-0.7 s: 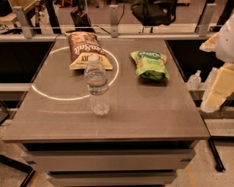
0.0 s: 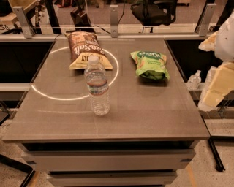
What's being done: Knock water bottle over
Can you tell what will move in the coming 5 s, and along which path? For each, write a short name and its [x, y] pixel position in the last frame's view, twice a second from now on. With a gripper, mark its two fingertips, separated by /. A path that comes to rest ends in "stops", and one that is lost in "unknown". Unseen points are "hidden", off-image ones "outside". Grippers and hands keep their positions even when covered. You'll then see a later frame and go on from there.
robot gripper: [201, 107]/[199, 47] [188, 107]/[188, 49] [174, 107]/[176, 52] [162, 108]/[165, 54] [151, 109]/[156, 54] [140, 114]/[149, 59] [135, 121]/[146, 68] [128, 122]/[143, 72] [116, 115]/[136, 69] [102, 109]/[127, 69] [90, 100]/[115, 67]

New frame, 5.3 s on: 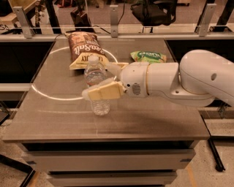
clear plastic water bottle: [97, 87] [97, 86] [101, 77] [105, 67] [107, 66] [113, 74] [121, 79] [128, 82] [132, 86] [130, 96] [128, 104]
robot gripper: [83, 95]/[106, 65] [84, 87]/[96, 72] [89, 79]/[99, 64] [94, 73]/[103, 53] [98, 77]/[101, 49] [109, 87]/[103, 63] [121, 93]/[109, 72] [131, 96]/[115, 79] [139, 101]/[119, 87] [138, 111]/[117, 99] [137, 118]/[115, 108]

